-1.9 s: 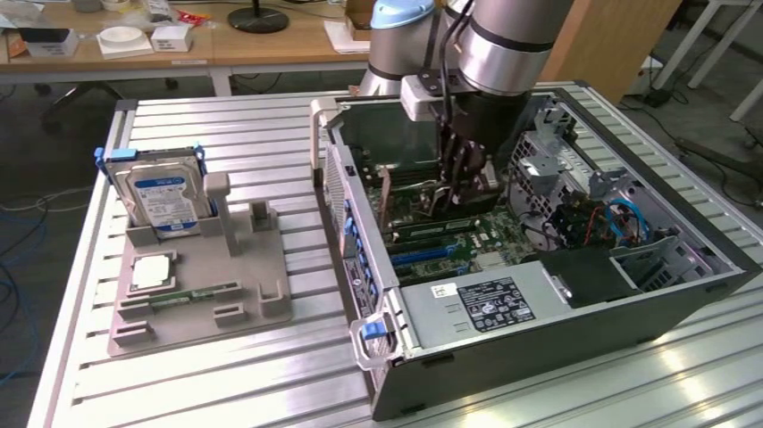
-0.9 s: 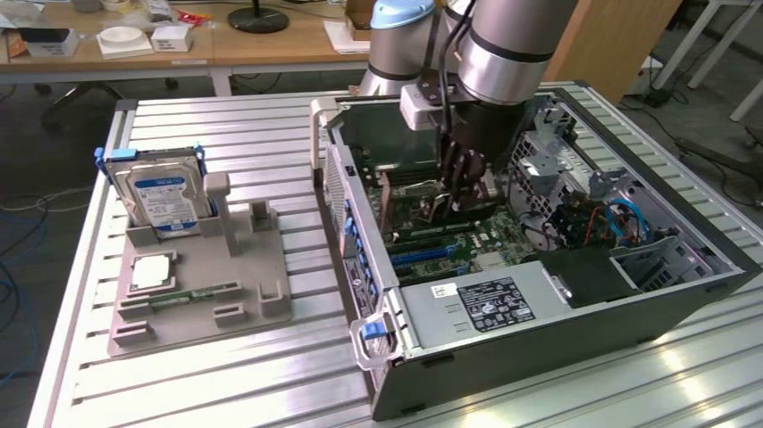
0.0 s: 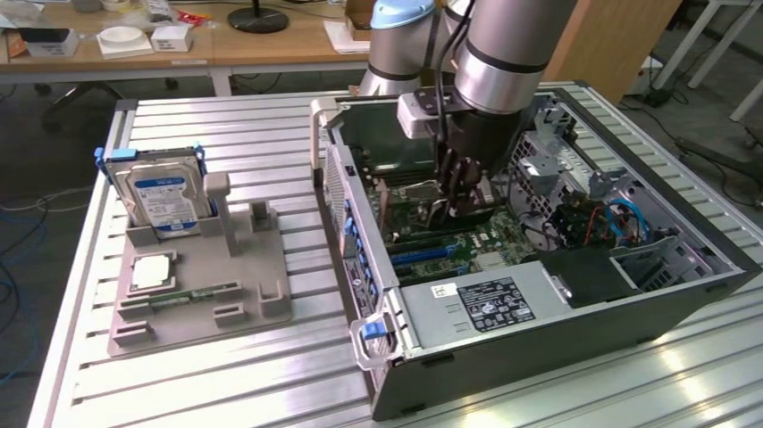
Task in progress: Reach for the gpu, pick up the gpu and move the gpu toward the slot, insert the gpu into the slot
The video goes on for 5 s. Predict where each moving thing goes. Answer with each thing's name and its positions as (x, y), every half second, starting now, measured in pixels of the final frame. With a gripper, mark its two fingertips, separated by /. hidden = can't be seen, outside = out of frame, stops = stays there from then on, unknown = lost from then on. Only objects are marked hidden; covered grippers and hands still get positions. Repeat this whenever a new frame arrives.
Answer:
graphics card: (436, 210) (435, 213) (435, 217) (434, 220) (433, 222) (432, 224) (431, 225) (430, 225) (429, 226) (428, 230) (427, 232)
gripper: (442, 213)/(447, 223) (441, 216)/(446, 226) (441, 219)/(445, 229) (440, 222)/(444, 232) (438, 224)/(443, 234) (438, 225)/(442, 235) (437, 225)/(441, 235) (436, 226)/(441, 236) (434, 228)/(438, 238) stops

